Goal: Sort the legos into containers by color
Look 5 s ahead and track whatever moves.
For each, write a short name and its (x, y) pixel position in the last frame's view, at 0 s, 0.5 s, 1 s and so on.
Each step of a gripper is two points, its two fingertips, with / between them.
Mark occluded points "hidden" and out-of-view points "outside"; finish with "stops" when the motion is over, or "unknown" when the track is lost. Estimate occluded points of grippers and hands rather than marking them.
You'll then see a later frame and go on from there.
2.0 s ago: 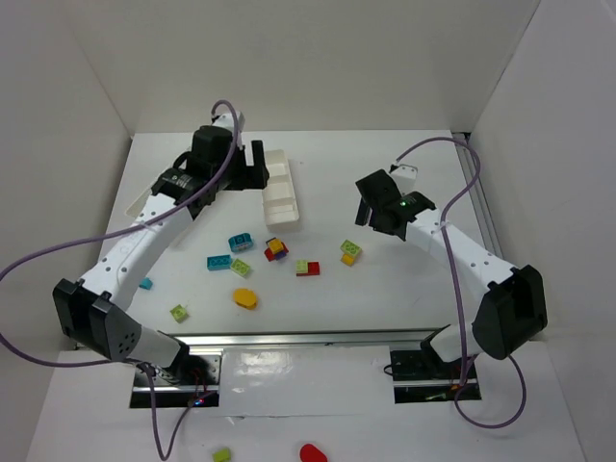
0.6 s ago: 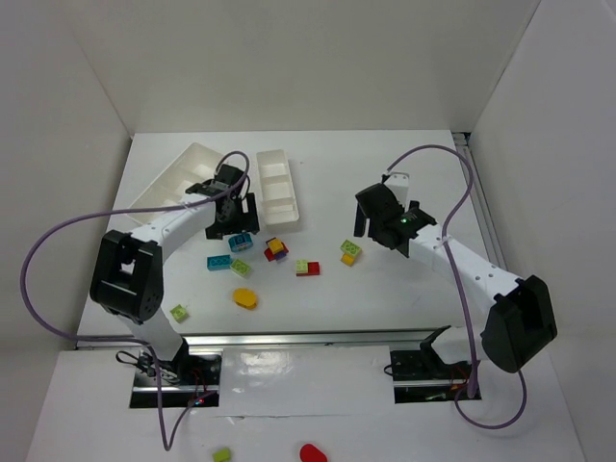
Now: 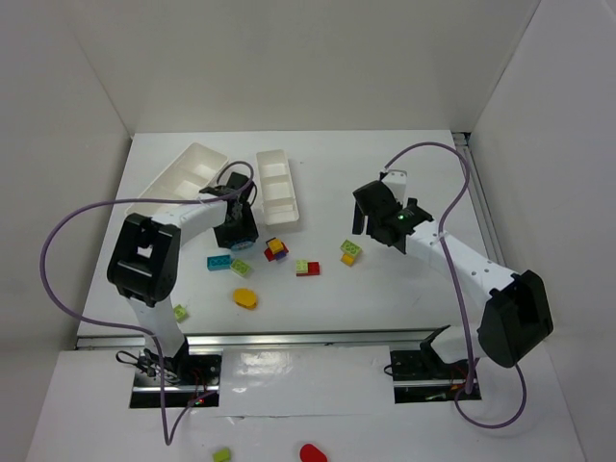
teal rounded brick: (241, 243) (202, 177) (173, 201) (157, 217) (156, 219) (156, 219) (156, 219) (156, 219) (156, 219) (156, 219) hidden
small teal brick: hidden hidden hidden (144, 283) (144, 283) (144, 283) (145, 280) (147, 263) (145, 209) (150, 222) hidden
robot's left gripper: (231, 246)/(250, 240) (191, 180)/(210, 170) (146, 199)/(170, 181) (139, 242)/(160, 219) (137, 285)/(154, 260) (128, 286)/(143, 262) (140, 289)/(150, 272) (140, 260)/(143, 255) (144, 210)/(148, 205) (152, 216)/(173, 197) (192, 266)/(219, 250)
robot's right gripper: (365, 225)/(399, 229) (363, 215)/(397, 220) (354, 207)/(387, 211) (354, 205)/(386, 207) (350, 206)/(382, 208) (353, 197)/(385, 201) (354, 187)/(387, 190) (357, 189)/(389, 193) (357, 191)/(389, 195) (357, 193)/(389, 197) (357, 197)/(388, 201)

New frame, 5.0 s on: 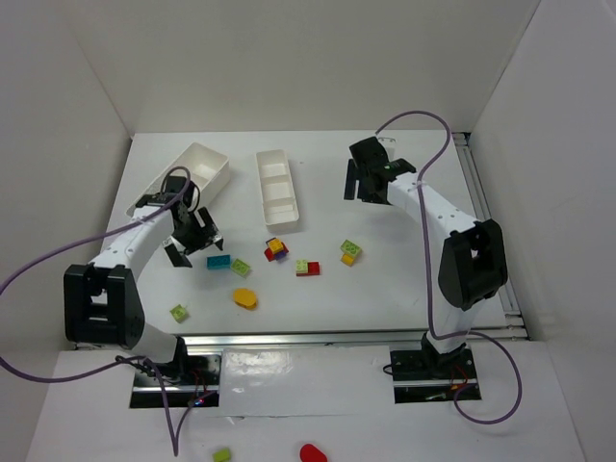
long teal brick: (218, 262) (218, 262) (224, 252) (229, 247) (189, 203) (158, 218) hidden hidden hidden hidden hidden
small lime brick: (179, 313) (179, 313) (179, 313) (179, 313) (179, 313) (179, 313) (179, 313) (179, 313) (181, 311) (190, 292) (205, 272)
robot's left gripper: (192, 264)/(219, 249) (211, 277)/(234, 257) (215, 259)/(230, 245) (220, 246)/(227, 241) (170, 196)/(178, 191) (141, 213)/(161, 196) (154, 285)/(176, 262) (169, 317)/(189, 297) (180, 315)/(193, 302) (191, 294)/(204, 285) (217, 243)/(241, 233)

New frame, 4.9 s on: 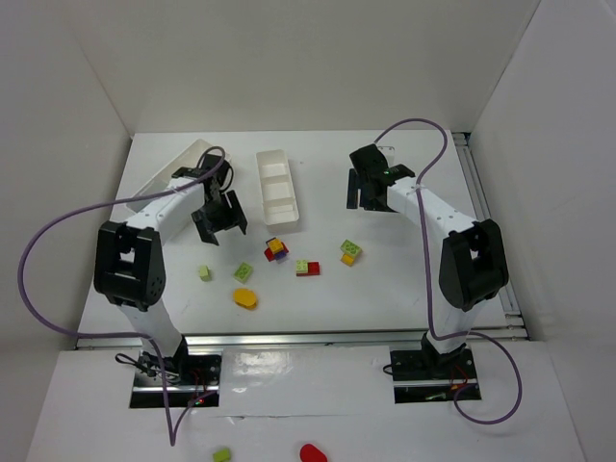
small lime brick: (205, 272) (205, 272) (205, 273) (212, 263) (267, 202) (278, 209) (278, 217) stops
larger lime brick: (244, 272) (244, 272) (244, 272) (244, 272) (244, 272) (244, 272) (244, 272) (244, 272) (241, 272) (261, 220) (285, 209)
robot's left gripper: (218, 244)/(242, 233) (189, 270)/(217, 257) (192, 282)/(208, 273) (208, 268)/(212, 266) (262, 201)/(267, 200) (274, 211)/(282, 210) (261, 215)/(285, 212) (229, 265)/(258, 266) (235, 270)/(246, 271) (258, 203)/(267, 202) (265, 204)/(293, 202)
robot's right gripper: (360, 206)/(391, 208) (360, 206)/(391, 208) (360, 203)/(392, 206) (361, 203)/(393, 206) (364, 204)/(396, 207) (362, 205)/(396, 208) (336, 226)/(369, 227) (337, 224)/(370, 224) (339, 223)/(372, 224) (340, 222)/(373, 222) (346, 223)/(379, 223)

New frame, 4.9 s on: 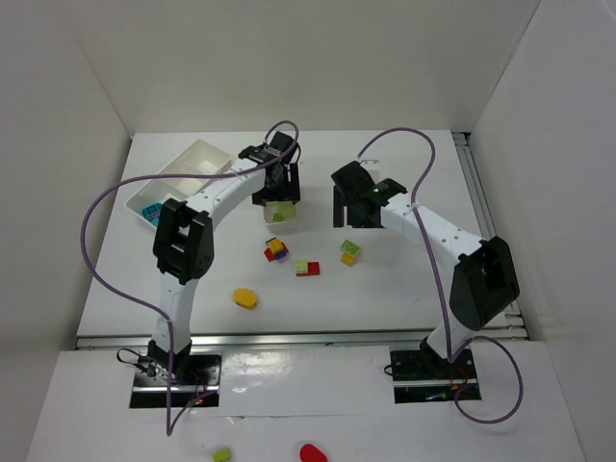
yellow oval brick: (245, 298) (245, 298) (245, 298) (248, 292) (212, 224) (192, 182) hidden (195, 187) stops
small yellow brick: (275, 246) (275, 246) (275, 246) (275, 246) (275, 246) (275, 246) (275, 246) (275, 246) (276, 247) (275, 248) (272, 234)
long red brick: (276, 251) (276, 251) (276, 251) (276, 251) (276, 251) (276, 251) (276, 251) (276, 251) (276, 252) (275, 253) (278, 237)
robot's left gripper: (266, 204)/(292, 202) (229, 249)/(259, 244) (227, 307)/(256, 293) (239, 300)/(254, 291) (196, 205)/(210, 193) (179, 190)/(199, 174) (216, 185)/(242, 176) (259, 241)/(285, 240) (265, 251)/(285, 243) (268, 250)/(278, 245) (267, 234)/(277, 232)
robot's right gripper: (345, 223)/(379, 223) (344, 222)/(378, 223) (339, 227)/(372, 226) (339, 227)/(372, 226) (339, 226)/(372, 226) (339, 220)/(372, 219) (337, 221)/(370, 220) (340, 228)/(373, 228) (342, 227)/(375, 228) (343, 228)/(376, 229) (333, 227)/(366, 227)

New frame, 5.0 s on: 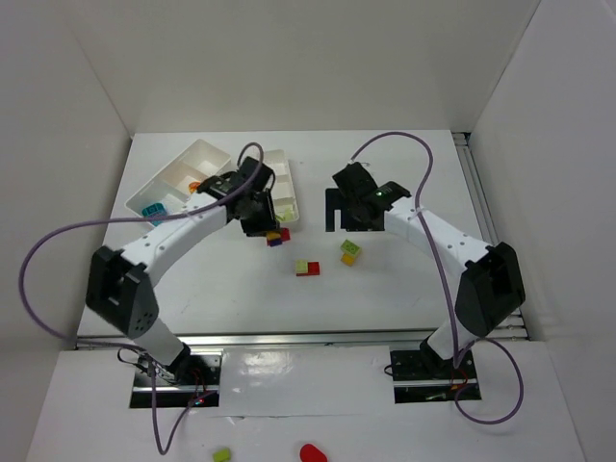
small yellow brick: (272, 234) (281, 220) (281, 216) (279, 216) (279, 217) (269, 212) (241, 192) (217, 200) (206, 201) stops
dark blue flat brick: (274, 238) (286, 223) (287, 218) (285, 219) (285, 219) (275, 214) (247, 193) (222, 201) (210, 203) stops
long red brick: (278, 237) (292, 224) (293, 220) (292, 221) (292, 221) (297, 226) (304, 224) (275, 188) (269, 177) (276, 181) (278, 193)
robot's left gripper: (267, 234)/(277, 231) (281, 228)/(287, 226) (277, 216)/(280, 211) (277, 220)/(279, 215) (276, 220)/(279, 216) (274, 219)/(276, 215) (240, 197)/(245, 192) (208, 196)/(215, 191) (197, 202)/(206, 197) (199, 202)/(207, 196) (202, 200)/(210, 195)
robot's right gripper: (333, 227)/(366, 227) (303, 217)/(327, 212) (321, 238)/(343, 218) (296, 240)/(311, 213) (284, 231)/(293, 213) (285, 227)/(290, 217) (298, 226)/(304, 216) (266, 178)/(275, 171) (263, 175)/(272, 170) (268, 178)/(279, 173) (264, 181)/(282, 173)

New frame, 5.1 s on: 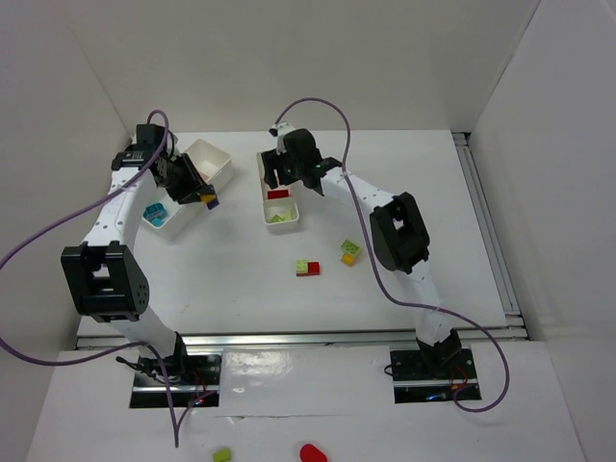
small yellow brick: (208, 197) (228, 194) (242, 195) (246, 199) (246, 200) (248, 202) (243, 201) (222, 203) (213, 194) (186, 172) (186, 179)
dark blue flat brick: (212, 198) (233, 195) (247, 195) (251, 199) (251, 200) (254, 204) (267, 196) (281, 162) (279, 159) (271, 167) (270, 168)
robot's left gripper: (202, 198)/(210, 193) (226, 194)/(232, 190) (240, 193)/(246, 189) (241, 201)/(247, 198) (242, 201)/(248, 198) (243, 203)/(250, 200) (240, 203)/(247, 200) (215, 203)/(223, 200) (210, 198)/(218, 195) (181, 173)/(189, 167) (170, 175)/(193, 161)
robot's right gripper: (264, 180)/(282, 173) (267, 178)/(282, 169) (264, 189)/(278, 191) (255, 173)/(269, 179) (249, 183)/(260, 188) (250, 192)/(253, 193) (264, 188)/(266, 189) (282, 148)/(284, 149) (274, 141)/(282, 145) (270, 141)/(282, 145) (309, 124)/(323, 128)

